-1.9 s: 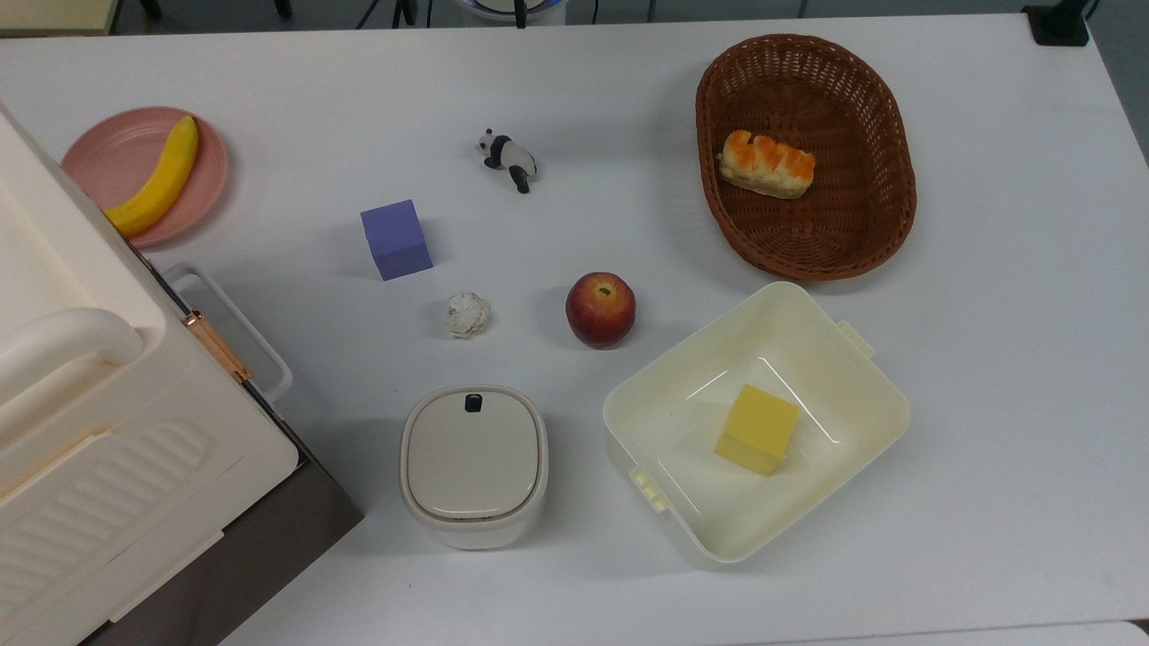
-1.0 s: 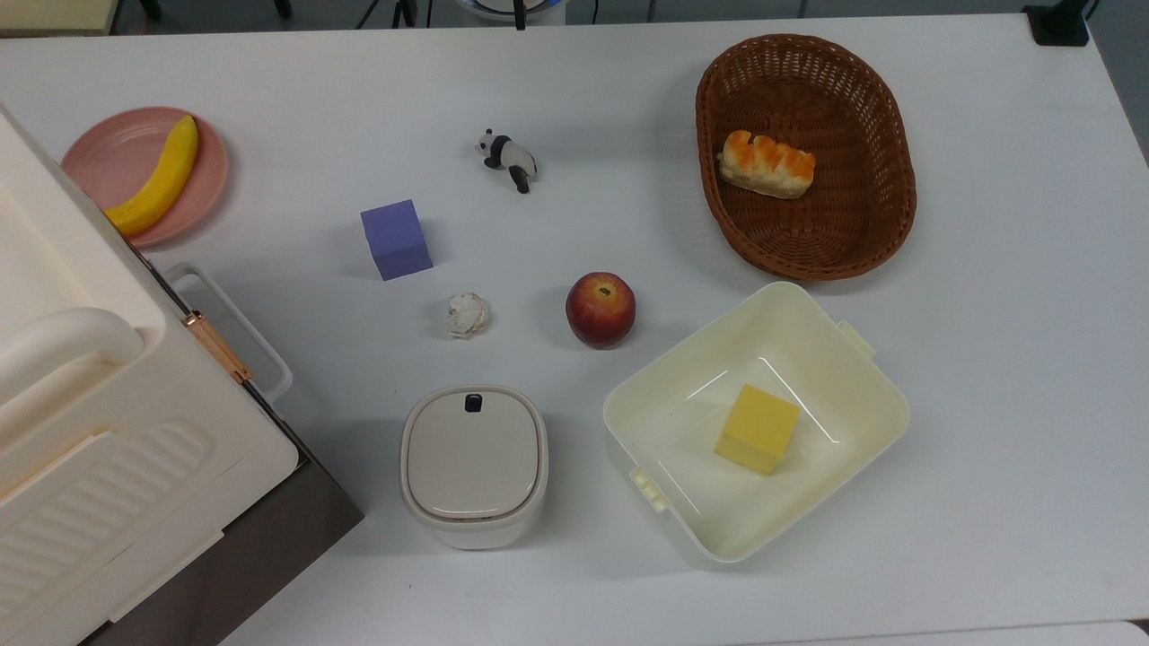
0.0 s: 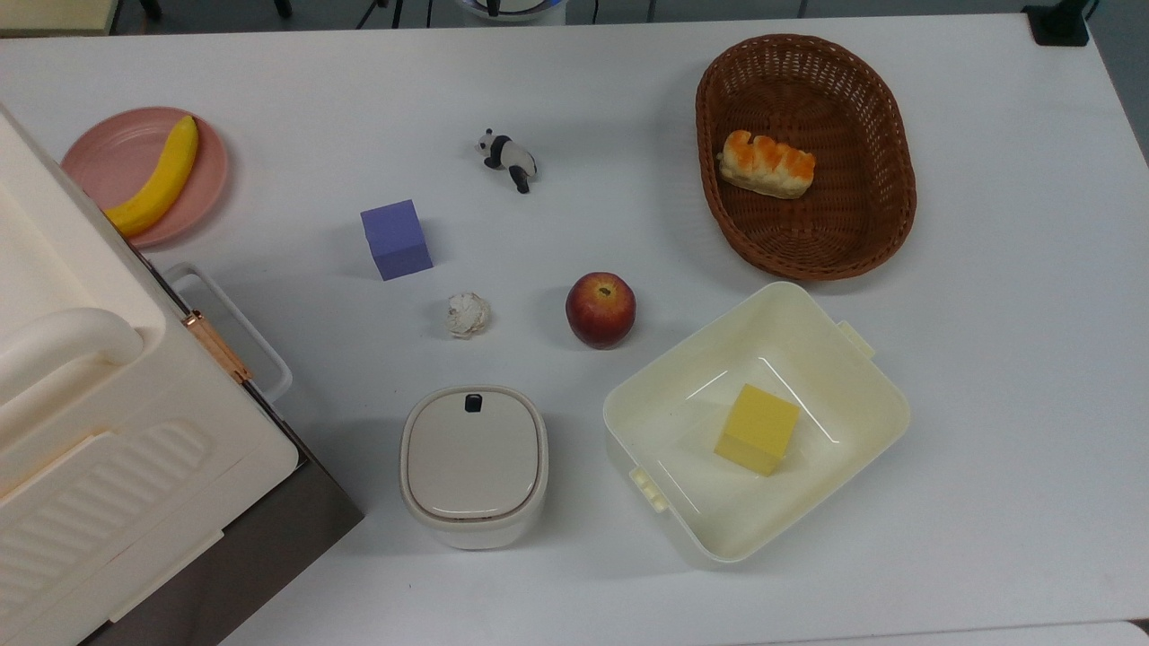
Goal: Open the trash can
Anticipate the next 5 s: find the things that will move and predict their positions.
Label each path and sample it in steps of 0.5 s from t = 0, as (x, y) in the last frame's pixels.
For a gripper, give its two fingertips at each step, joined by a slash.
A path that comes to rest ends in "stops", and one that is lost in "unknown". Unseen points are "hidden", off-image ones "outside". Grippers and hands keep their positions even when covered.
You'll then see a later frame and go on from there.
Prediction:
gripper: (392, 5)/(492, 14) (429, 45)/(529, 48) (404, 61)/(500, 66) (440, 179)/(452, 180) (432, 308)/(433, 308) (448, 346)/(449, 346) (473, 377)/(474, 377) (469, 384)/(469, 384) (468, 398)/(468, 398) (471, 405)/(472, 405) (474, 415)/(475, 415)

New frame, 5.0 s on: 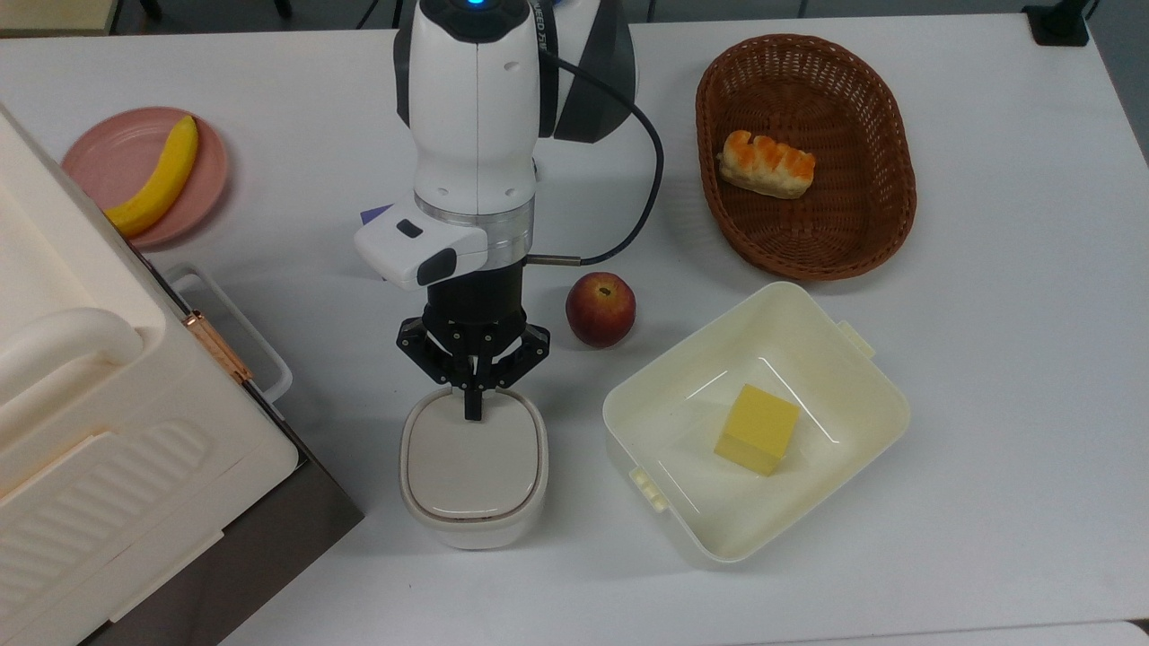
gripper: (474, 415)/(475, 415) (474, 415)/(475, 416) (472, 416)/(473, 416) (470, 416)/(471, 416) (473, 415)/(474, 415) (472, 414)/(472, 414) (472, 412)/(473, 412) (473, 412)/(474, 412) (441, 350)/(442, 350) (443, 206)/(452, 207) (437, 96)/(526, 102)

